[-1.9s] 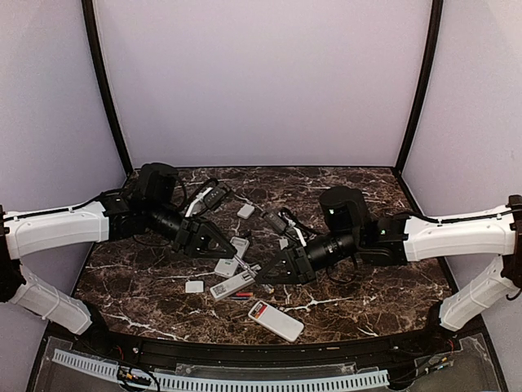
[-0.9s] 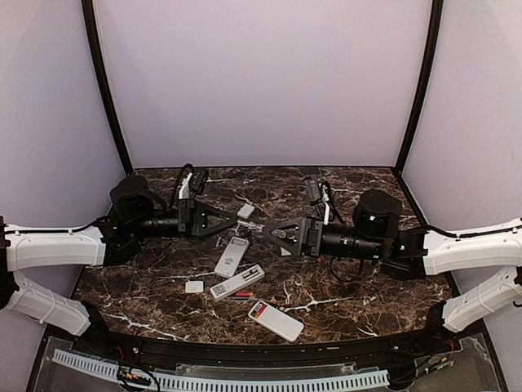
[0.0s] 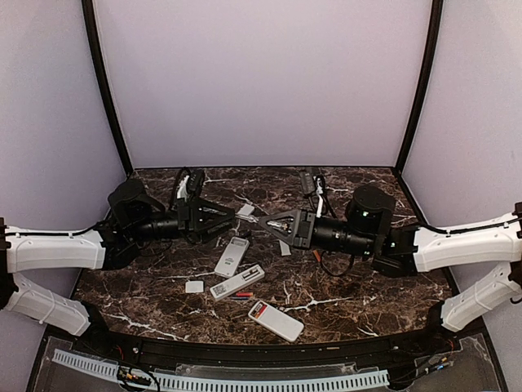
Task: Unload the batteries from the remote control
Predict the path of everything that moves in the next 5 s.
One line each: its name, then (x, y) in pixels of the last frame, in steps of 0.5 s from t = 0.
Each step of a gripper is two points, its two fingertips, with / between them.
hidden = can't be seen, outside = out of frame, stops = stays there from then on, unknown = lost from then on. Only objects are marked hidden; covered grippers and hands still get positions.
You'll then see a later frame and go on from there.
clear-handled screwdriver: (260, 221) (292, 250) (280, 294) (282, 290) (285, 285) (293, 279) (304, 274) (316, 276) stops
robot's left gripper: (234, 221)/(233, 213) (230, 272)/(238, 265) (239, 304)/(246, 299) (246, 307)/(253, 301) (249, 315)/(262, 307) (254, 313)/(268, 303) (266, 292)/(279, 282) (257, 281)/(273, 273) (257, 317)/(276, 310) (255, 327)/(274, 319) (256, 319)/(274, 309)
robot's right gripper: (261, 221)/(262, 221) (293, 251)/(294, 251) (285, 295)/(286, 294) (285, 295)/(287, 294) (286, 288)/(288, 287) (290, 277)/(292, 277) (302, 275)/(304, 275) (318, 275)/(320, 275) (321, 281)/(323, 280) (318, 279)/(320, 278) (317, 279)/(319, 278)

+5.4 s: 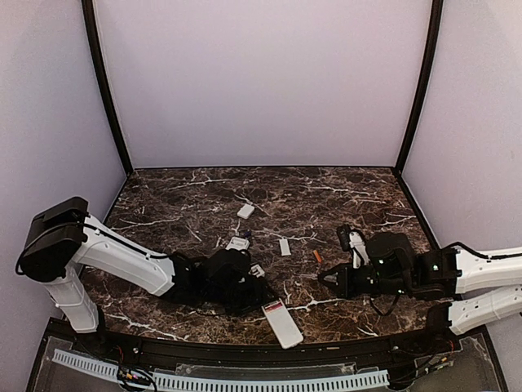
clear-handled screwdriver: (320, 277) (316, 288) (313, 299) (306, 300) (301, 301) (299, 301) (301, 297) (307, 289) (316, 280) (319, 274) (320, 272)
robot's left gripper: (260, 305)/(278, 296) (258, 295)/(275, 290) (256, 304)/(265, 302) (259, 301)/(266, 299) (261, 303)/(266, 301) (263, 305)/(266, 304) (266, 304)/(268, 304) (274, 302)/(280, 301) (267, 302)/(293, 303) (259, 315)/(292, 319) (256, 323)/(290, 332)
robot's right gripper: (320, 277)/(321, 277) (321, 289)/(323, 288) (317, 299)/(319, 298) (310, 299)/(312, 298) (307, 300)/(308, 300) (305, 300)/(307, 299) (303, 301)/(305, 300) (309, 293)/(312, 293) (323, 277)/(326, 277) (325, 272)/(328, 272) (325, 271)/(328, 270)

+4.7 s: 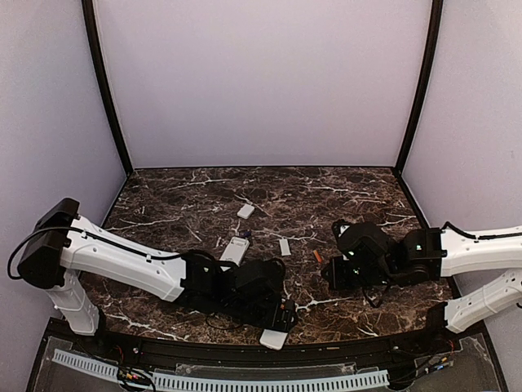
clear-handled screwdriver: (319, 274) (321, 271) (323, 273) (325, 273) (330, 267) (334, 261) (329, 272) (315, 300) (314, 294) (317, 286) (317, 283)
wide white remote with red batteries: (279, 325) (279, 325) (279, 324) (279, 319) (281, 308) (284, 300) (282, 300) stops
robot's left gripper: (263, 316)/(297, 321) (260, 322)/(294, 334) (262, 324)/(287, 336) (263, 322)/(281, 334) (261, 296)/(275, 311) (272, 298)/(280, 315) (267, 297)/(274, 314) stops
robot's right gripper: (324, 272)/(326, 272) (325, 270)/(327, 270) (326, 271)/(328, 271) (330, 273)/(333, 273) (335, 265)/(338, 265) (338, 256)/(340, 256) (337, 264)/(339, 264) (319, 298)/(322, 298) (320, 292)/(323, 292) (323, 284)/(325, 284) (321, 279)/(323, 279)

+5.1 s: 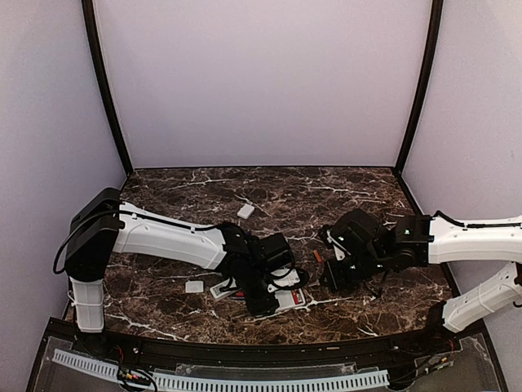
robot's right gripper: (322, 280)/(324, 280) (320, 284)/(322, 283) (318, 289)/(320, 288) (313, 290)/(315, 289) (314, 287)/(316, 287) (312, 286)/(314, 286) (314, 282)/(316, 282) (319, 285)/(321, 285) (315, 287)/(318, 286) (314, 287)/(317, 286) (311, 287)/(313, 287)

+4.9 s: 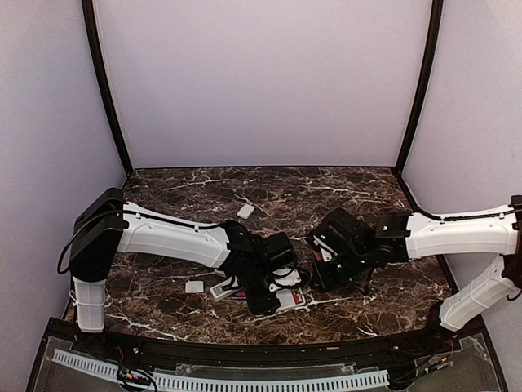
clear-handled screwdriver: (308, 287) (309, 287) (309, 287) (327, 282) (333, 279) (334, 277) (331, 276) (326, 275) (319, 280) (308, 292) (308, 292)
wide white remote with red batteries: (279, 301) (279, 301) (279, 301) (279, 301) (278, 298) (280, 289) stops
blue-purple battery: (239, 298) (239, 298) (239, 298) (239, 298) (239, 298) (249, 306) (253, 309) stops
robot's left gripper: (265, 296)/(271, 314) (265, 296)/(271, 314) (265, 296)/(271, 314) (266, 296)/(272, 315) (263, 282)/(271, 310) (252, 263)/(264, 289) (256, 250)/(274, 264) (256, 274)/(273, 279) stops
robot's right gripper: (311, 287)/(314, 286) (312, 288)/(315, 287) (314, 286)/(316, 286) (331, 281)/(333, 282) (338, 279)/(340, 279) (339, 275)/(340, 275) (338, 268)/(340, 268) (330, 273)/(332, 273) (323, 278)/(326, 277) (311, 291)/(313, 290) (312, 289)/(314, 288)

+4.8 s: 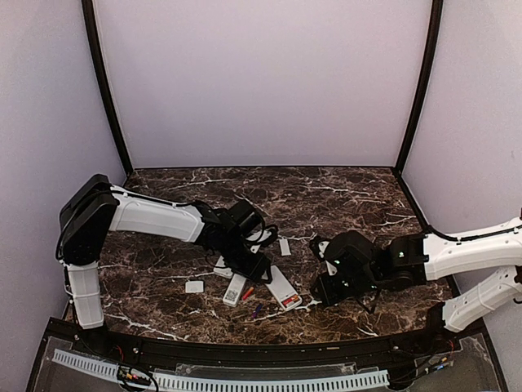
robot's left gripper: (257, 275)/(270, 281) (257, 275)/(269, 280) (257, 275)/(269, 280) (258, 276)/(269, 281) (261, 280)/(270, 283) (265, 282)/(270, 284) stops

